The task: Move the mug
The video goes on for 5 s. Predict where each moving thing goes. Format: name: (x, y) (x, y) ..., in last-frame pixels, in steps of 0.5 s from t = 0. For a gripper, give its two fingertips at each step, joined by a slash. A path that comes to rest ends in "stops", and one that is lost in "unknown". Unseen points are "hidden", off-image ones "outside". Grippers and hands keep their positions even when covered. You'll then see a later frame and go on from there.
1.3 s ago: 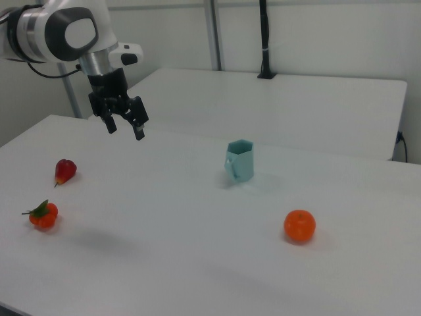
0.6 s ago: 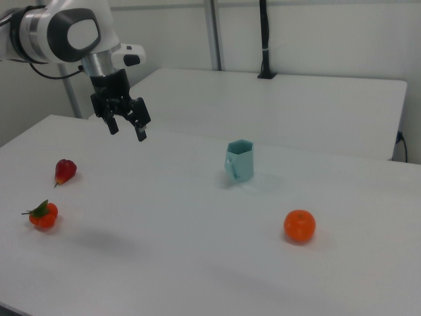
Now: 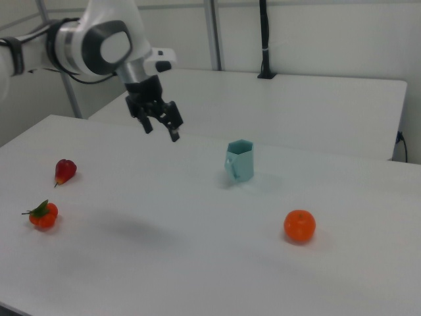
light blue mug: (239, 161) (239, 161) (239, 161) (239, 160) (239, 156) (239, 153) (231, 154) (190, 174) (154, 192) (143, 200) (135, 208)
gripper: (188, 141)/(163, 134) (228, 153)/(205, 145) (247, 169)/(224, 161) (251, 176)/(231, 170) (247, 178)/(236, 174) (245, 174)/(240, 172) (241, 159)/(236, 158) (197, 169)/(192, 167) (154, 205)/(148, 203) (139, 214)/(133, 212) (139, 217)/(132, 215)

